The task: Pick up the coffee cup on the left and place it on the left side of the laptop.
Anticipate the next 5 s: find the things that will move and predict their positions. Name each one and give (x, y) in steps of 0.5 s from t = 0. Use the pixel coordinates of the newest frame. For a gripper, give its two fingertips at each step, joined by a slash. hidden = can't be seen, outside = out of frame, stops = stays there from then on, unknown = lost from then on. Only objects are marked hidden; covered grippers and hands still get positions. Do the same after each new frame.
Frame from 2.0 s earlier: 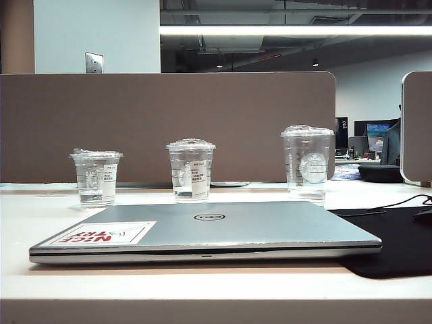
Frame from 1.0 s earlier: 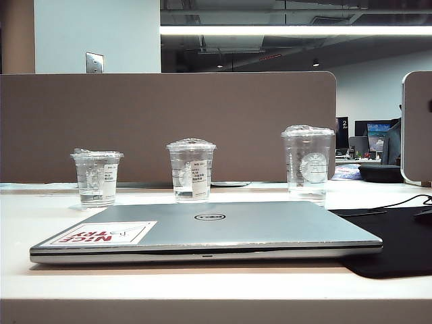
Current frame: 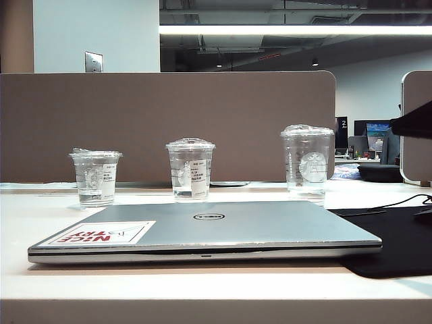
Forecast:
small clear lidded coffee cup: (97, 178) (97, 178) (97, 178) (97, 178) (96, 178) (95, 179) (85, 177) (56, 168) (41, 177) (45, 190) (47, 192)
robot's left gripper: outside outside/(46, 82) (41, 189)/(82, 192) (72, 200)/(107, 203) (81, 195)/(113, 199) (87, 197)/(108, 199) (81, 195)/(102, 196) (57, 187)/(78, 186) (37, 215)/(62, 213) (39, 225)/(63, 226) (35, 226)/(64, 230)
robot's right gripper: (400, 129)/(400, 129) (400, 129)/(400, 129) (400, 129)/(400, 129) (400, 130)/(400, 130) (400, 130)/(400, 130) (400, 130)/(400, 130) (400, 130)/(400, 130) (400, 130)/(400, 130) (385, 125)/(385, 125) (376, 123)/(376, 123) (376, 123)/(376, 123)

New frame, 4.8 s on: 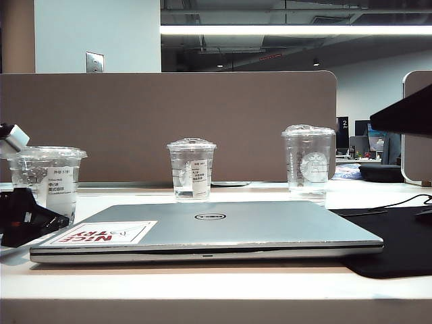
robot's left gripper: (38, 225)/(63, 228) (26, 229)/(65, 235) outside/(40, 244) outside/(22, 222) (2, 218)/(6, 217) outside outside outside outside outside outside

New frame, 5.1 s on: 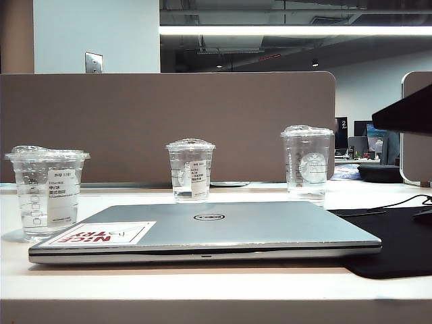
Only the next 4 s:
robot's right gripper: (378, 122)/(378, 122) (378, 122)/(378, 122) (378, 122)/(378, 122) (378, 122)/(378, 122) (378, 122)/(378, 122) (431, 111)/(431, 111) outside outside outside

